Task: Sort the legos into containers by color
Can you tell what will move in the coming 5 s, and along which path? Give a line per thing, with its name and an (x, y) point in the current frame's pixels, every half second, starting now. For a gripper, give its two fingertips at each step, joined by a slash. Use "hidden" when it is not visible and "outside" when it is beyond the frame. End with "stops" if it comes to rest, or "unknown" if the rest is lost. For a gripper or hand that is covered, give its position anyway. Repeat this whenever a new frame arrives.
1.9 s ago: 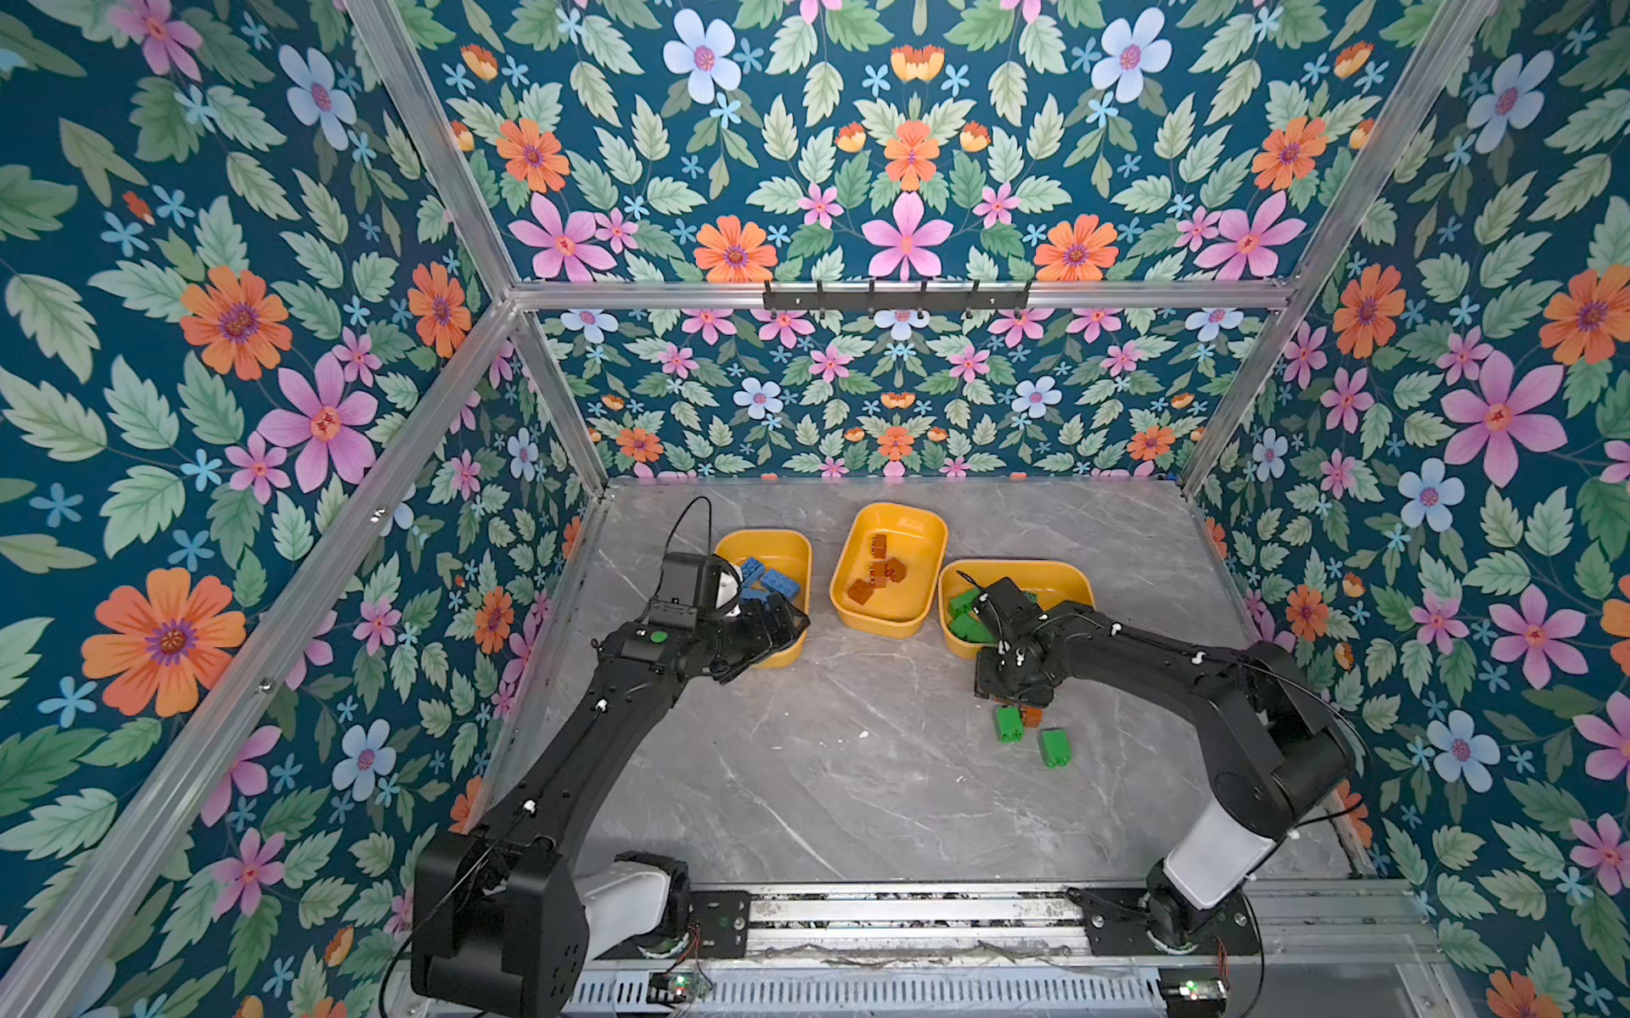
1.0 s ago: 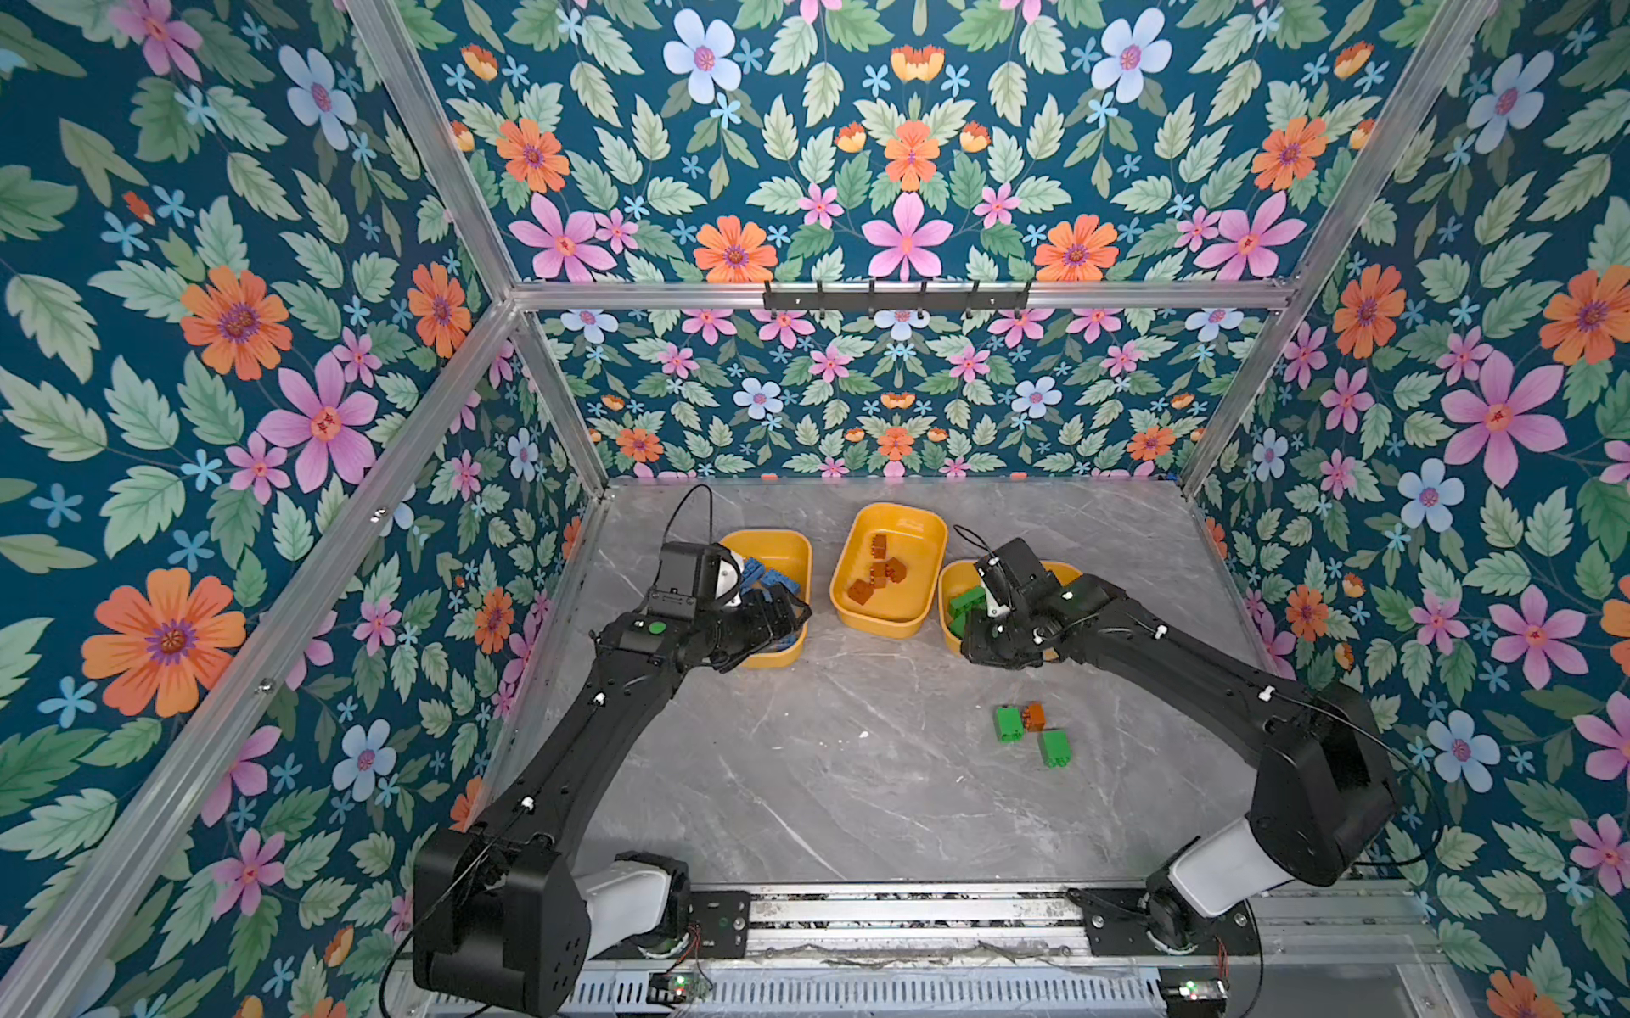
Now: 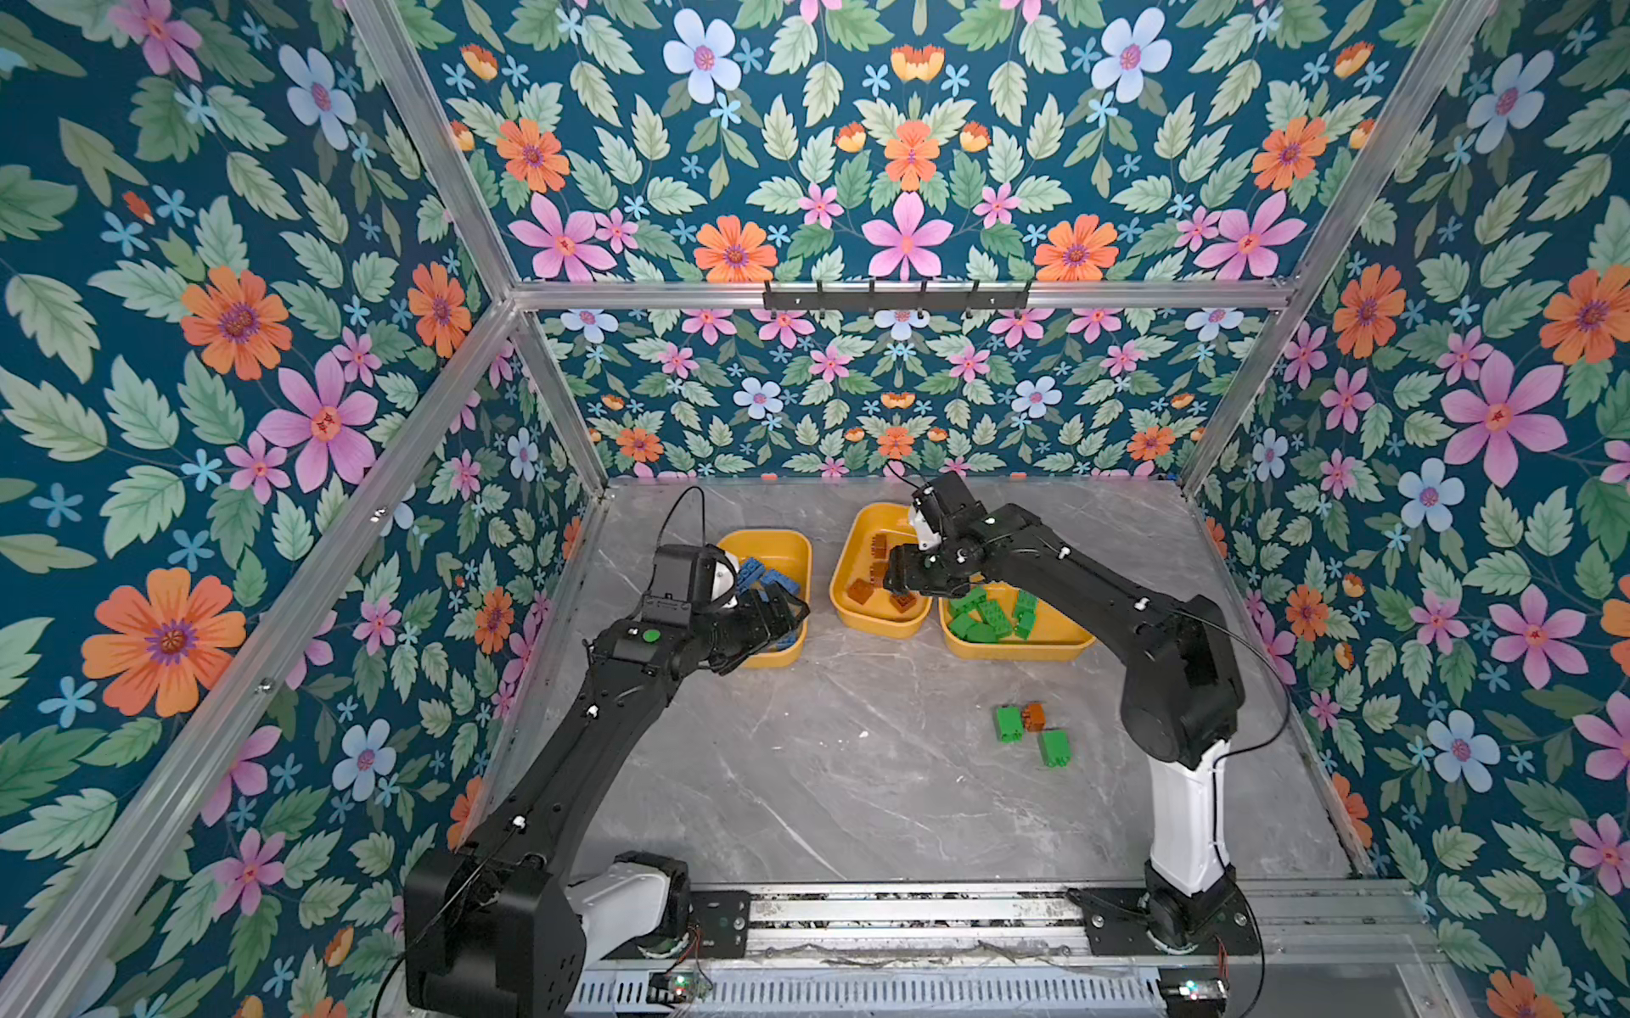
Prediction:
green lego brick: (1009, 723) (1009, 723) (1009, 723) hidden hidden (1054, 629) (1059, 634) (1059, 634) hidden hidden (1059, 634)
robot's left gripper: (762, 639)/(808, 609) (779, 630)/(820, 599) (797, 628)/(838, 598) (802, 640)/(841, 610) stops
robot's right gripper: (887, 583)/(924, 586) (971, 684)/(1015, 686) (988, 727)/(1024, 729) (991, 722)/(1009, 722) (1015, 627)/(1033, 629) (1043, 623)/(1060, 625) (1022, 629)/(1060, 632) (1026, 718)/(1065, 722) (1023, 717)/(1044, 718) (1014, 673)/(1025, 673) (942, 583)/(952, 585)

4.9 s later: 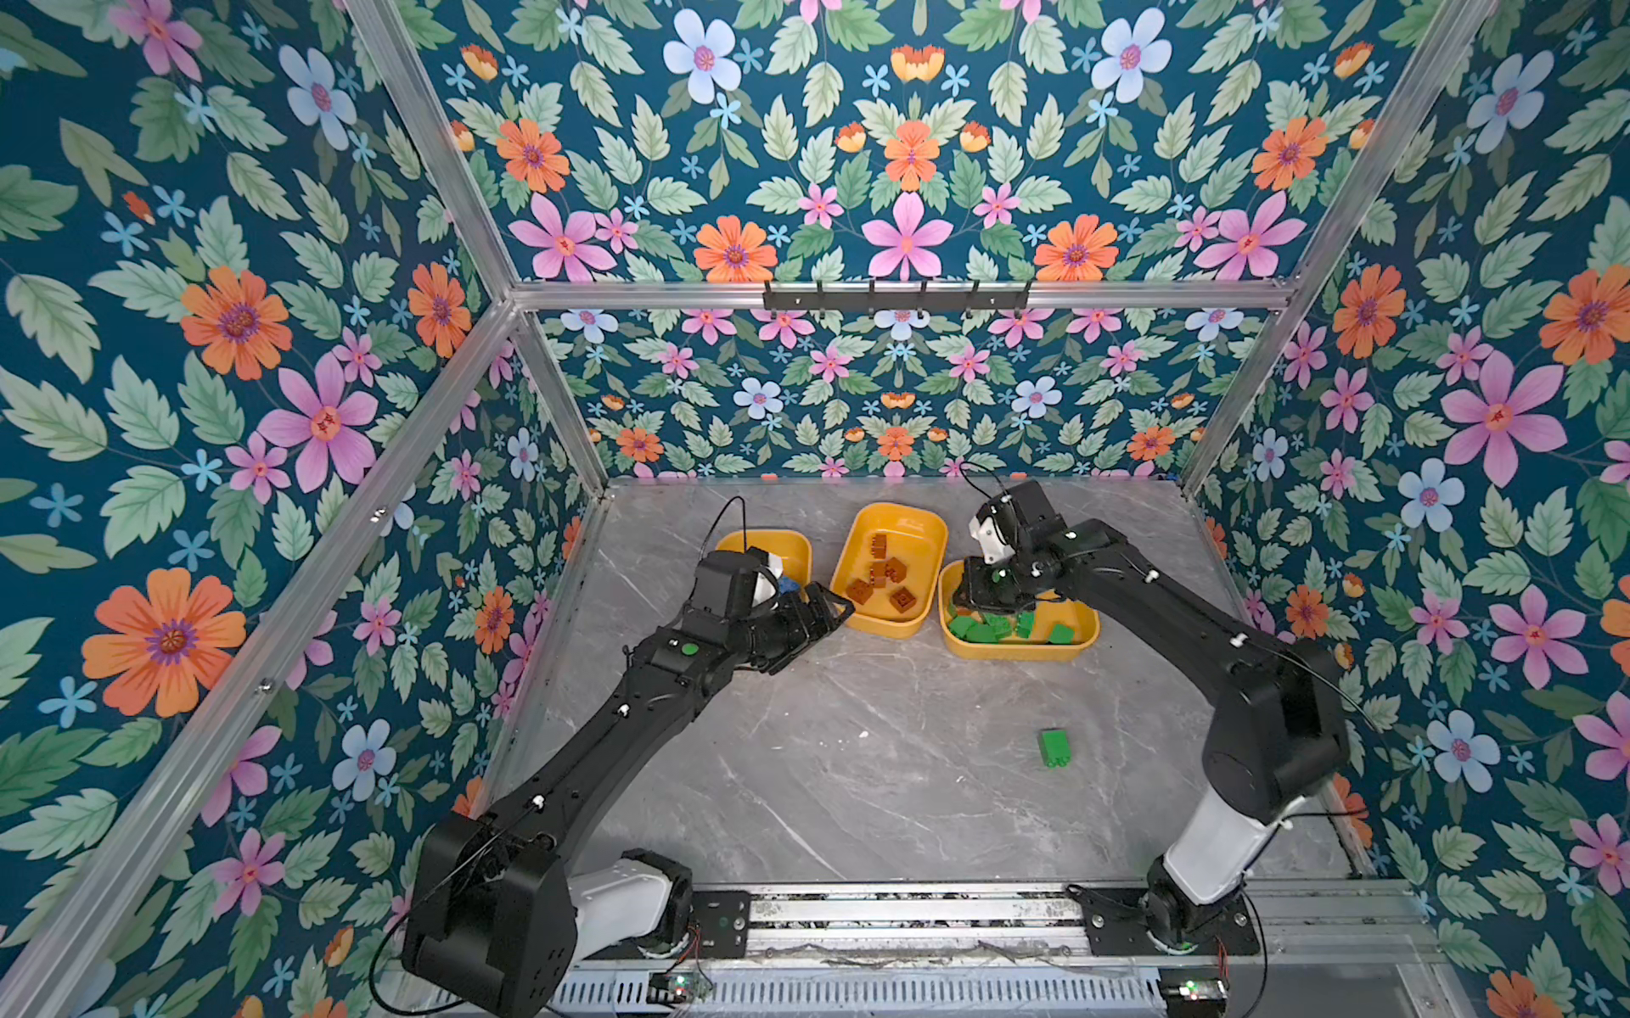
green lego brick: (1054, 746) (1054, 746) (1054, 746) (1054, 746) (1054, 747) (1057, 731) (1067, 640) (1052, 585) (1055, 598) stops
robot's left gripper: (813, 637)/(852, 607) (811, 637)/(851, 607) (812, 642)/(852, 611) (827, 639)/(867, 609) (833, 640)/(872, 611) (832, 641)/(872, 613) (847, 629)/(884, 600) (856, 616)/(894, 587) (811, 595)/(856, 570) (677, 597)/(734, 573) (614, 635)/(674, 612)
robot's right gripper: (957, 600)/(968, 601) (911, 553)/(922, 554) (920, 557)/(954, 559) (1000, 665)/(1046, 666) (1032, 733)/(1073, 737) (1049, 749)/(1062, 751) (1065, 627)/(1081, 631) (1045, 583)/(1066, 586) (1045, 573)/(1087, 578) (1094, 641)/(1150, 657) (1102, 639)/(1162, 654)

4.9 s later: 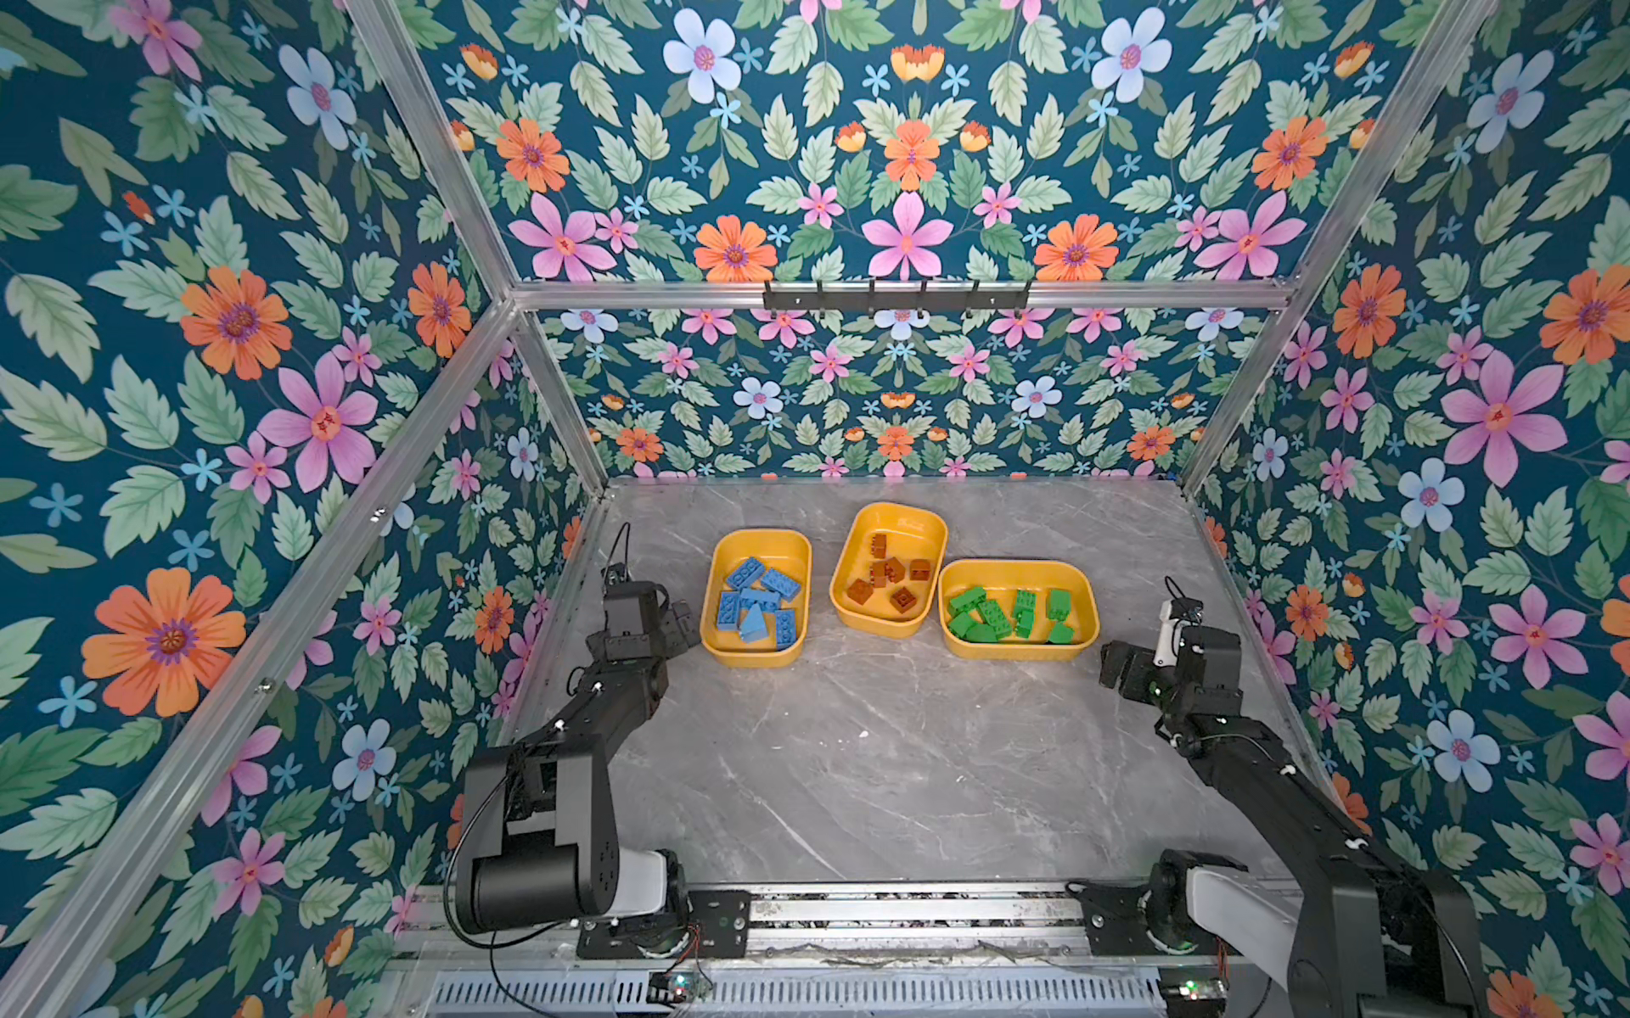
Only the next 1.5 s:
robot's right gripper: (1103, 650)/(1164, 665) (1095, 627)/(1153, 638) (1087, 628)/(1144, 635) (1079, 623)/(1135, 624)

